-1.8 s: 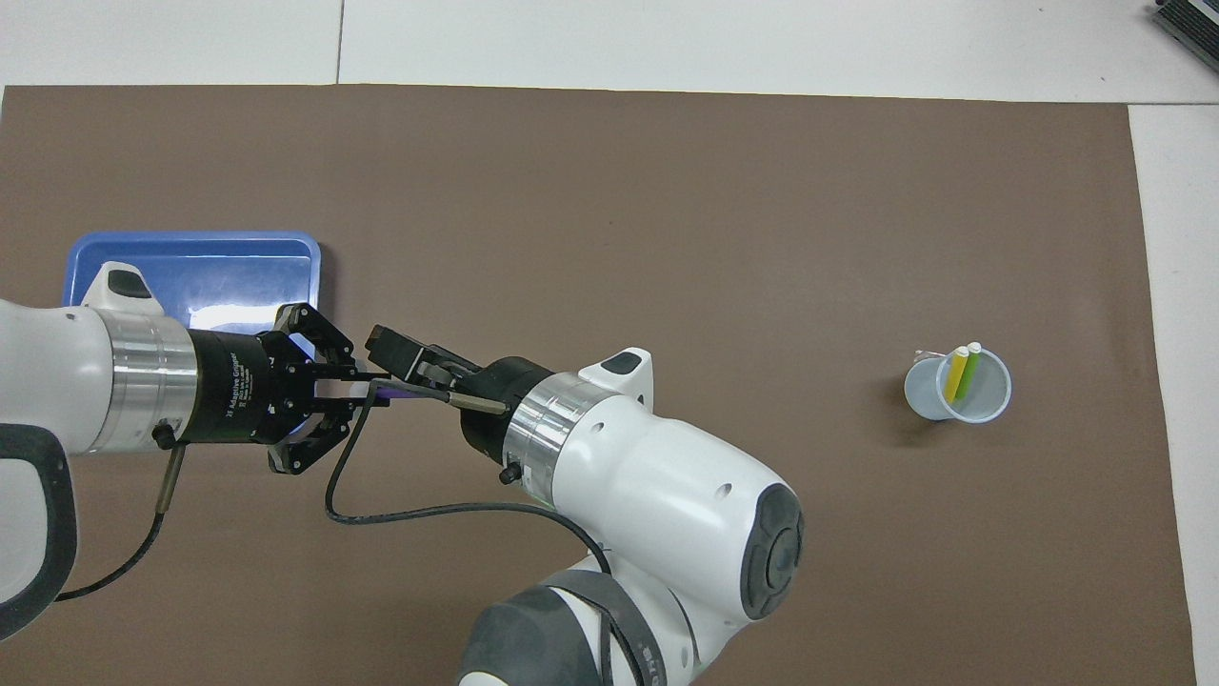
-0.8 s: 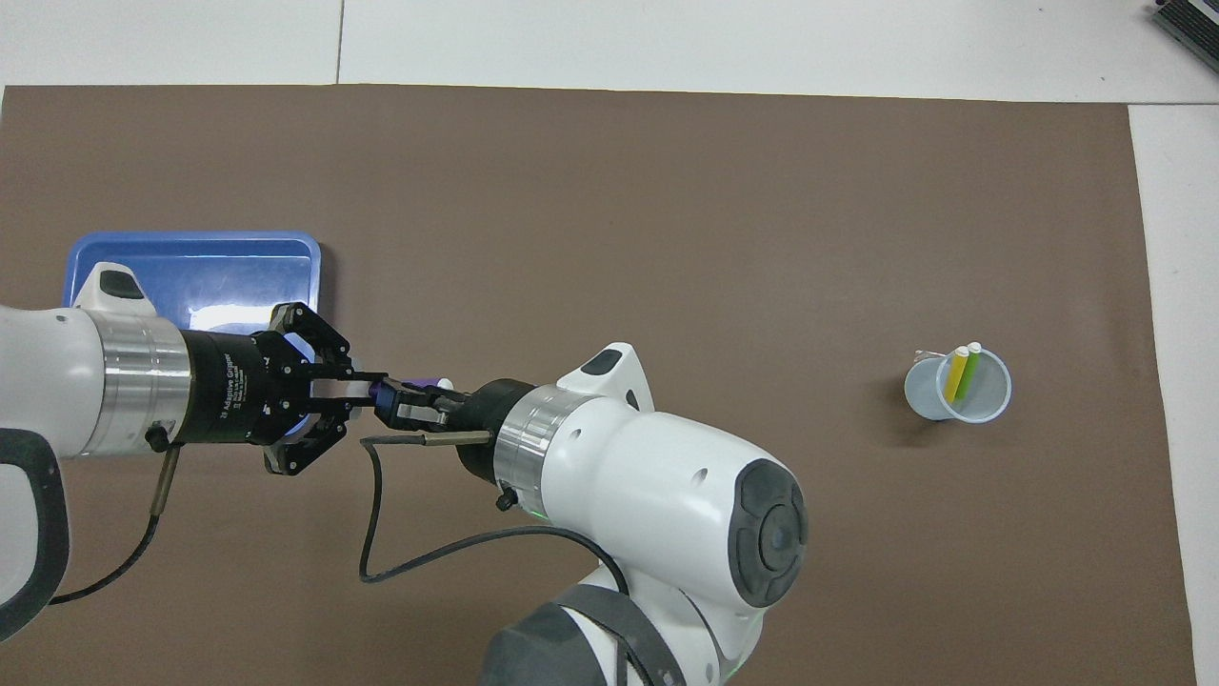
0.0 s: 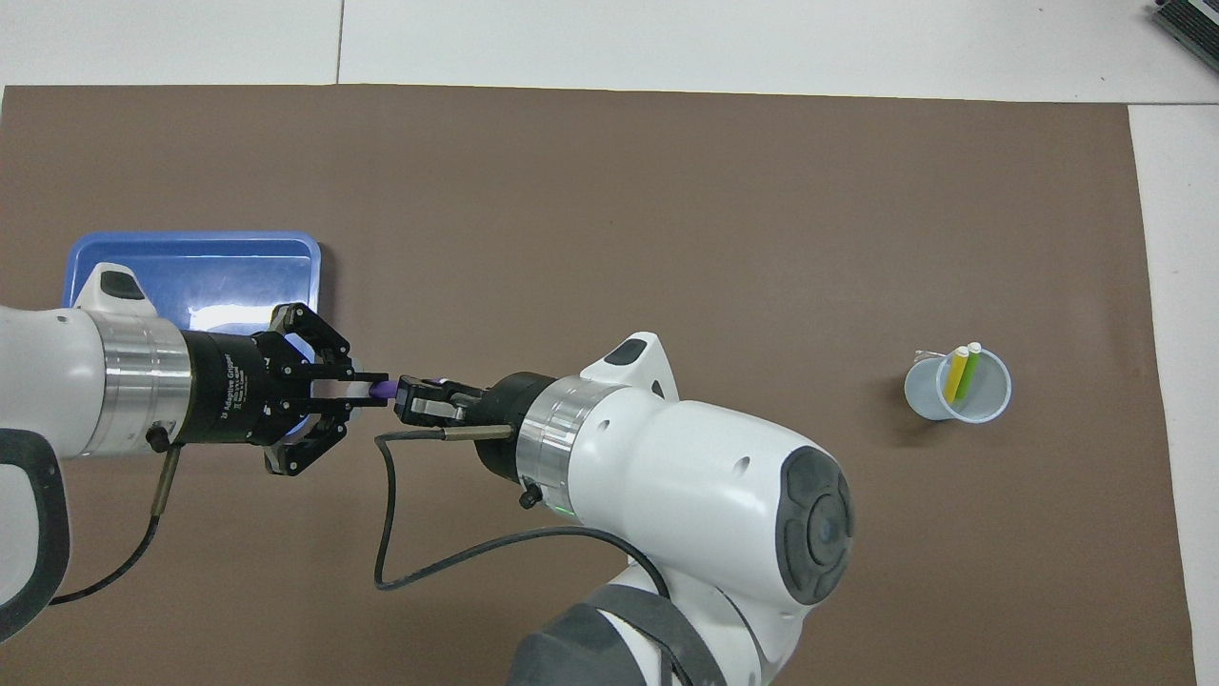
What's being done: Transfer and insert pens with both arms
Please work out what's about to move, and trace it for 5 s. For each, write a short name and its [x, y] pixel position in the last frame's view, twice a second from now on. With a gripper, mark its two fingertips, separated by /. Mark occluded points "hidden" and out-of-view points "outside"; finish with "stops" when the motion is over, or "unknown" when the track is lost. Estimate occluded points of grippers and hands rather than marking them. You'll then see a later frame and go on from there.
purple pen: [402, 389] [402, 389] [402, 387] [416, 374] [490, 356] [685, 342] [874, 337] [973, 355] [982, 369] [970, 374] [961, 375]
robot's left gripper: [378, 379]/[378, 396] [379, 380]/[379, 397] [379, 379]/[379, 397] [368, 345]/[366, 428] [347, 339]/[334, 427] [280, 360]/[235, 442] [207, 393]/[128, 441] [151, 406]/[57, 434] [116, 400]/[19, 430] stops
robot's right gripper: [441, 394]/[403, 388] [424, 392]/[405, 389] [423, 392]/[405, 389] [440, 377]/[422, 373] [502, 356]/[485, 354] [701, 334]/[684, 338] [919, 314]/[905, 323] [1012, 342]/[998, 352] [1003, 360]/[990, 369] [996, 359]/[983, 368] [985, 365]/[972, 373]

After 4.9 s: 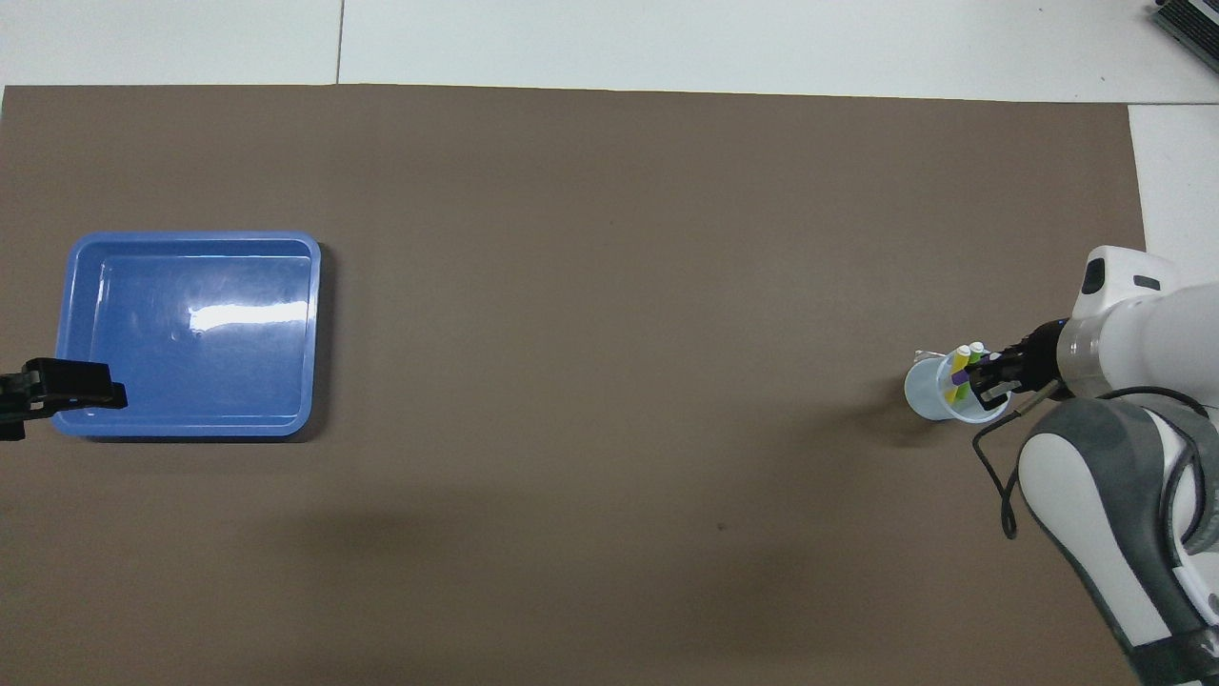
robot's left gripper: [113, 395]/[16, 426] [105, 391]/[6, 422] [64, 355]/outside [114, 339]/[4, 363] [109, 349]/outside [108, 346]/outside [118, 344]/[6, 360] stops
robot's right gripper: [987, 363]/[974, 371] [978, 370]/[965, 378] [989, 363]/[956, 385] [992, 361]/[953, 387] [993, 358]/[954, 384] [1001, 348]/[960, 375] [1055, 340]/[1010, 370] [1086, 355]/[1010, 397] [1100, 346]/[1010, 389] [1099, 325]/[1008, 367] [1103, 334]/[1005, 362]

